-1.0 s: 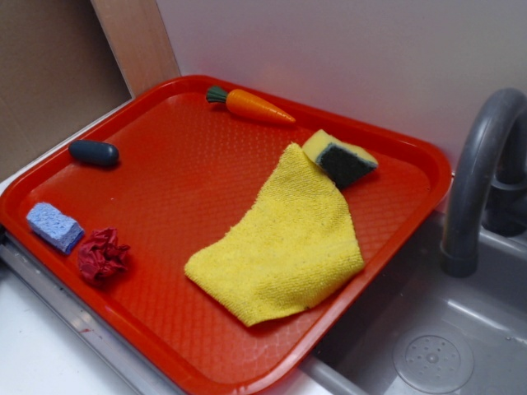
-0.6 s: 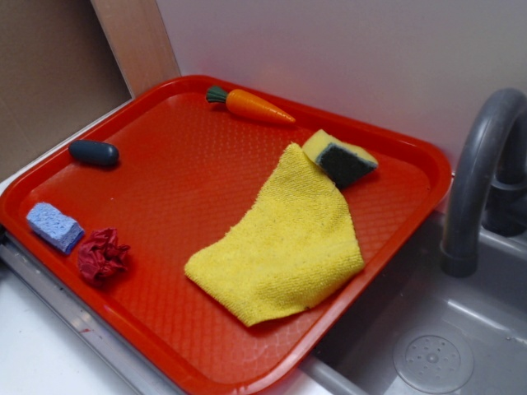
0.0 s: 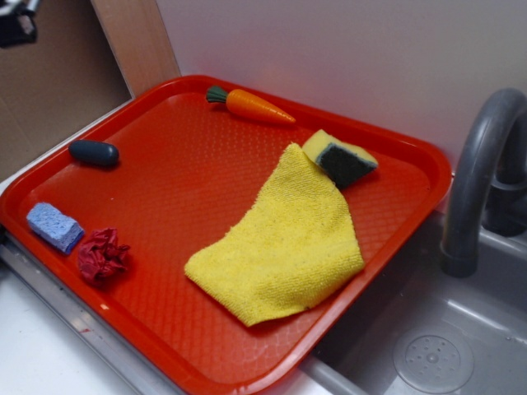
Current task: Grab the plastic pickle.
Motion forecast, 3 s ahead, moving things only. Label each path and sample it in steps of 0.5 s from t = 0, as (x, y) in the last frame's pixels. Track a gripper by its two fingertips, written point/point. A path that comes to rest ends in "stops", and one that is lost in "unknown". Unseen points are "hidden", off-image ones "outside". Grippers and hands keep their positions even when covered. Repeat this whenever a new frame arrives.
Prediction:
dark green plastic pickle: (94, 152) (94, 152) (94, 152) (96, 151) (101, 131) (95, 92) (89, 52)
robot's right gripper: outside/(4, 33) (17, 98)/(67, 63) (49, 143)/(93, 109) (83, 164)/(125, 133) (99, 163)/(132, 140) (86, 147)/(117, 130) (78, 62)/(117, 54)

